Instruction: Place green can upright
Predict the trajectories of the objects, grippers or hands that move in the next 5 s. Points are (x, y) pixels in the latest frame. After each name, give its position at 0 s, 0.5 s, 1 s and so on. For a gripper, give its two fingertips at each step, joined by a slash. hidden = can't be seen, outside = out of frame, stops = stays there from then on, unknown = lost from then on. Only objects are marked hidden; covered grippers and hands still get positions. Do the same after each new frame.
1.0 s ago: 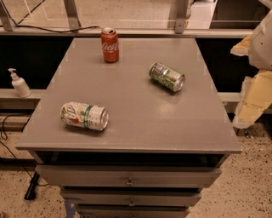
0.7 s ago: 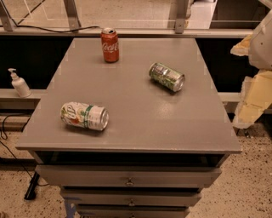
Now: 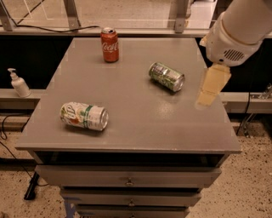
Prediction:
green can: (167, 77) (167, 77) (167, 77) (167, 77) (167, 77) (167, 76) (167, 73) (168, 68) (169, 63) (169, 62) (168, 60)
robot gripper: (200, 106)/(201, 43) (177, 100)/(185, 46) (161, 95)/(172, 49) (153, 94)/(167, 53) (151, 93)/(166, 56) (152, 85)/(164, 64) (153, 77)/(163, 61) (154, 68)/(163, 53) (155, 60)/(164, 45) (156, 58)/(165, 44) (157, 55)/(166, 42)

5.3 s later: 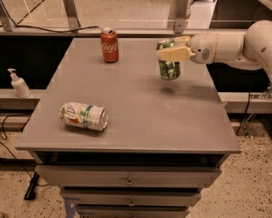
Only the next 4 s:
green can: (168, 59) (174, 59) (178, 62) (181, 65) (183, 66) (186, 71) stops
robot gripper: (158, 54)/(166, 41) (164, 56)/(172, 40) (169, 60)/(176, 42) (173, 62)/(180, 45) (175, 62)/(183, 46) (176, 71)/(188, 43) (180, 81)/(197, 42) (198, 79)/(217, 39) (228, 69)/(259, 21)

